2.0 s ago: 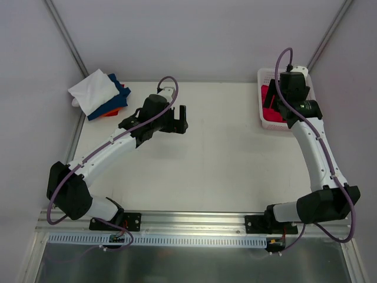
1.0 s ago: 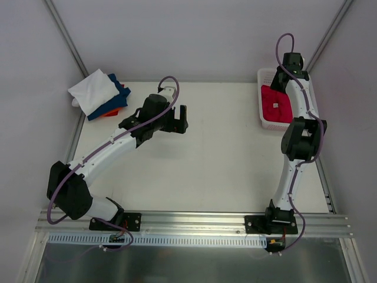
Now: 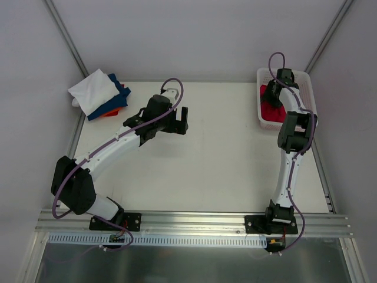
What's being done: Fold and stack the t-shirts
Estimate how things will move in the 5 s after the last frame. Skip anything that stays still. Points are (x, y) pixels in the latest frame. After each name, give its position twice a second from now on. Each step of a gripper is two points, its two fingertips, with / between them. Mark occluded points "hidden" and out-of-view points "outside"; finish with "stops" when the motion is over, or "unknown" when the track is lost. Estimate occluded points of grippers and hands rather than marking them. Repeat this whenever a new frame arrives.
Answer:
red t-shirt: (277, 104) (276, 105) (278, 108) (273, 101) (241, 110) (260, 112) (208, 126) (235, 114) (234, 104) (232, 108) (252, 115)
robot's left gripper: (168, 123)/(188, 126) (168, 122)/(188, 126) (168, 123)/(188, 127) (166, 125)/(186, 128) (163, 128)/(183, 131) (161, 130)/(181, 133) stops
robot's right gripper: (263, 102)/(272, 106) (267, 105)/(267, 105) (274, 94)/(274, 94) (285, 74)/(285, 74) (263, 65)/(263, 65) (273, 72)/(273, 72) (212, 88)/(212, 88) (273, 67)/(273, 67) (255, 64)/(255, 64) (272, 67)/(272, 67) (237, 68)/(237, 68)

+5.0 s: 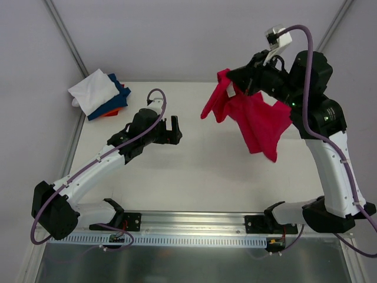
red t-shirt: (253, 116) (236, 105) (232, 131) (232, 133) (232, 133) (232, 133) (232, 133) (233, 134) (232, 134) (230, 135) (227, 136)
robot's left gripper: (162, 132)/(182, 134) (161, 132)/(181, 134) (162, 132)/(181, 134) (166, 137)/(185, 139) (169, 138)/(188, 139) (182, 143)/(200, 144) (199, 137)/(214, 138) (204, 142)/(215, 142) (205, 145)/(213, 144) (195, 151)/(206, 150) (191, 152)/(202, 152)
robot's right gripper: (229, 72)/(229, 72) (244, 78)/(244, 78) (233, 83)/(244, 81) (226, 123)/(231, 122) (215, 132)/(219, 131) (210, 125)/(214, 125) (227, 115)/(231, 115) (229, 116)/(233, 116) (230, 117)/(234, 117) (226, 140)/(230, 140) (216, 146)/(220, 146)

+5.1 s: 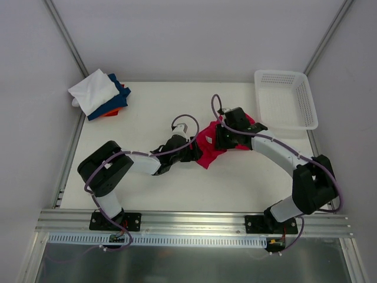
red t-shirt: (226, 136) (225, 137) (224, 137) (223, 137) (222, 137) (212, 130) (206, 127) (233, 122) (242, 139) (223, 136) (210, 126)
robot's left gripper: (191, 153)/(202, 152) (189, 153)/(200, 152) (189, 153)/(200, 152) (187, 153)/(198, 152) (183, 152)/(199, 151) (175, 148)/(192, 147) (170, 153)/(187, 152) (168, 156)/(185, 155) (168, 157)/(184, 155) (167, 154)/(183, 152) (167, 137)/(183, 136)
robot's right gripper: (215, 147)/(219, 147) (209, 150)/(213, 149) (208, 151)/(211, 150) (210, 155)/(210, 155) (207, 144)/(207, 144) (205, 99)/(205, 99) (221, 70)/(221, 70) (248, 61)/(248, 61) (276, 50)/(276, 50) (232, 44)/(232, 44) (221, 53)/(221, 53)

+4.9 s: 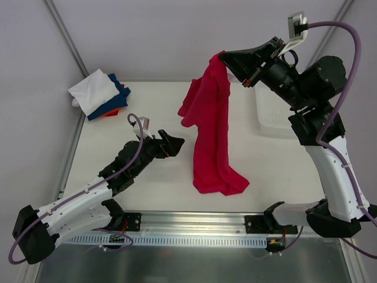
red t-shirt: (210, 127) (210, 126) (211, 121) (215, 120) (215, 121) (214, 123) (214, 123) (214, 123) (216, 124) (216, 124) (217, 127)
robot's left gripper: (167, 140)/(183, 139) (175, 144)/(190, 144) (194, 175)/(210, 180) (211, 184)/(228, 193) (206, 175)/(223, 183) (211, 177)/(214, 179) (209, 176)/(214, 179) (211, 175)/(221, 179) (215, 181)/(219, 183) (216, 181)/(217, 182) (200, 165)/(200, 166)
robot's right gripper: (221, 53)/(221, 53) (220, 51)/(220, 51) (224, 39)/(224, 39) (228, 39)/(228, 39) (229, 44)/(229, 44) (230, 46)/(230, 46) (231, 46)/(231, 46) (232, 47)/(232, 47) (236, 48)/(236, 48) (235, 50)/(235, 50) (240, 54)/(240, 54)

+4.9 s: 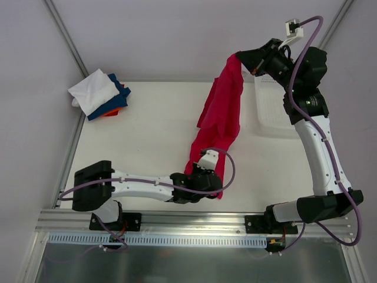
red t-shirt: (218, 127) (216, 129) (211, 130) (207, 132) (202, 133) (197, 130) (193, 123) (191, 120) stops
robot's left gripper: (205, 171)/(205, 171) (162, 147)/(163, 147) (127, 140)/(127, 140) (113, 140)/(113, 139) (117, 138)/(117, 138) (123, 128)/(123, 127) (122, 117)/(122, 117) (115, 117)/(126, 110) (107, 120)/(123, 110) (105, 143)/(122, 134) (102, 152)/(118, 143)
robot's right gripper: (238, 53)/(238, 53) (253, 60)/(253, 60) (272, 78)/(272, 78) (276, 98)/(276, 98) (259, 89)/(259, 89) (246, 83)/(246, 83) (239, 79)/(239, 79) (231, 80)/(237, 81) (235, 82)/(241, 84) (230, 92)/(236, 93) (234, 100)/(240, 101)

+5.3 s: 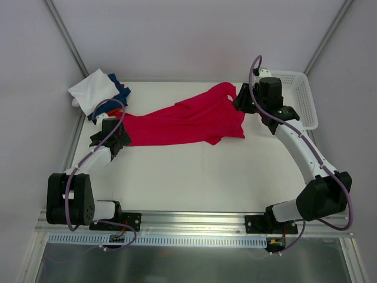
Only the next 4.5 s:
robot's left gripper: (107, 149)/(124, 140) (114, 145)/(129, 138) (115, 147)/(129, 141) (113, 148)/(127, 141) (116, 144)/(124, 141) (118, 145)/(120, 144) stops
robot's right gripper: (233, 102)/(239, 103) (233, 102)/(239, 102) (233, 101)/(239, 102) (233, 101)/(239, 102) (233, 102)/(239, 103) (222, 124)/(227, 124) (222, 148)/(227, 149) (222, 154)/(226, 155) (237, 136)/(242, 138) (243, 134)/(248, 137)

